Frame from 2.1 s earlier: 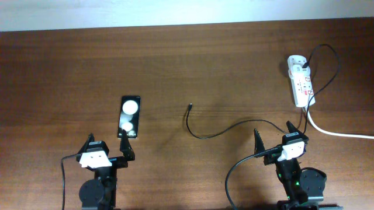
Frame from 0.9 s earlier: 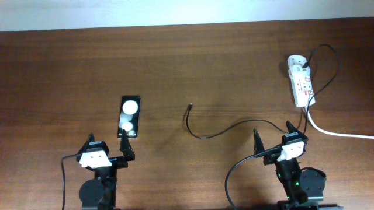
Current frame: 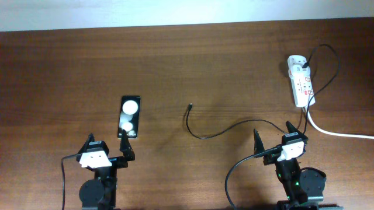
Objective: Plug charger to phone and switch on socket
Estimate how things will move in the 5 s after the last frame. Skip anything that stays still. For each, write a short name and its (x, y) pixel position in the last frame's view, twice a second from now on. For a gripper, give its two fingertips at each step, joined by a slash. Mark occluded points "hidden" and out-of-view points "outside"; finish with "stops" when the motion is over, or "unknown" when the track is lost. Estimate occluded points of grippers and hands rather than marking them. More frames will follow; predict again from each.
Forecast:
robot's left gripper: (93, 135)/(124, 131) (93, 135)/(124, 131) (93, 135)/(124, 130) (102, 132)/(132, 132) (103, 108)/(135, 112) (115, 91)/(143, 94) (119, 90)/(147, 93) (126, 78)/(156, 80) (122, 74)/(152, 72) (123, 105)/(151, 103) (118, 105)/(146, 105)

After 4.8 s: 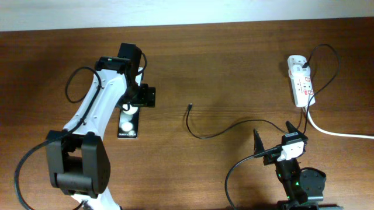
black smartphone: (129, 117) (129, 117) (129, 117) (129, 117) (130, 117) (130, 117) (128, 117) (131, 120) (136, 118) (137, 112) (139, 111)
robot's left gripper: (123, 105)/(151, 105) (112, 107)/(139, 106) (117, 114)/(143, 114) (121, 119)/(145, 119) (119, 118)/(144, 118) (119, 116)/(142, 117) (121, 117)/(140, 118) (123, 121)/(141, 120) (130, 121)/(148, 119) (129, 111)/(147, 109) (131, 112)/(149, 110)

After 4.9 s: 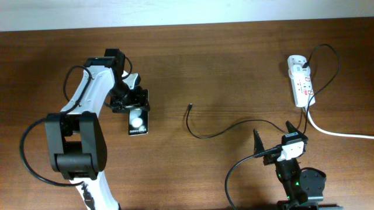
black smartphone: (138, 113) (140, 105) (148, 104) (160, 100) (161, 103) (162, 105) (159, 100) (156, 95) (153, 91) stops
robot's left gripper: (131, 112)/(149, 109) (132, 105)/(150, 102) (142, 105)/(158, 98) (155, 103)/(167, 92) (156, 106)/(168, 92) (161, 110)/(171, 93) (167, 107)/(173, 87) (165, 103)/(168, 80) (151, 98)/(152, 76) stops

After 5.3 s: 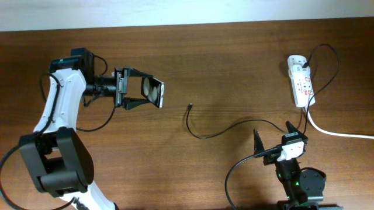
black smartphone: (153, 92) (153, 92) (153, 92) (153, 92) (142, 105) (143, 104) (147, 98) (148, 97) (149, 96) (152, 97) (157, 98)
robot's left gripper: (151, 99)/(152, 76) (151, 99)/(152, 76) (151, 99)/(152, 76) (150, 99)/(152, 76) (135, 113)/(144, 94) (134, 110)/(145, 93) (138, 105)/(147, 86) (140, 104)/(149, 85) (141, 104)/(149, 85) (144, 104)/(151, 84) (145, 104)/(153, 84)
robot's right gripper: (255, 130)/(286, 122) (255, 130)/(286, 122) (255, 130)/(286, 122) (255, 130)/(286, 122) (246, 134)/(275, 121) (234, 118)/(255, 99) (221, 116)/(229, 97) (222, 94)/(235, 92) (205, 90)/(218, 93) (187, 90)/(197, 94) (174, 97)/(183, 98)

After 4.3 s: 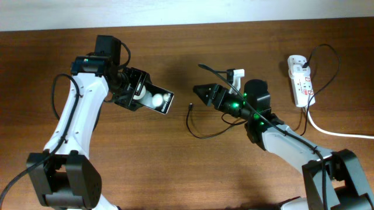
black smartphone: (150, 96) (155, 98) (160, 99) (165, 100) (169, 101) (172, 101) (173, 101) (177, 100) (186, 91) (197, 87) (208, 83)
robot's left gripper: (142, 104)/(150, 84) (145, 104)/(153, 84) (149, 105)/(157, 85) (158, 108)/(167, 88) (164, 109)/(173, 89) (164, 109)/(173, 89) (164, 109)/(173, 89) (164, 107)/(172, 87) (160, 100)/(167, 87) (155, 89)/(174, 71) (155, 89)/(175, 71)
robot's right gripper: (195, 88)/(205, 93) (178, 95)/(188, 97) (172, 98)/(181, 99) (170, 100)/(179, 101) (169, 103)/(175, 103) (171, 102)/(175, 102) (171, 101)/(174, 101) (173, 98)/(174, 98) (183, 92)/(183, 92) (203, 83)/(203, 83) (214, 83)/(214, 83)

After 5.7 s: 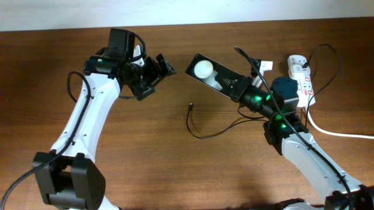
black smartphone: (216, 76) (230, 72) (230, 72) (231, 71) (232, 70) (232, 69) (233, 68) (233, 69) (233, 69) stops
robot's right gripper: (218, 77)/(218, 77) (232, 73)/(232, 74) (232, 73)/(232, 73) (233, 72)/(233, 72) (232, 73)/(233, 73) (235, 70)/(236, 70) (236, 70)/(236, 70) (235, 70)/(236, 70) (235, 70)/(236, 70) (257, 65)/(257, 65) (254, 72)/(254, 72)

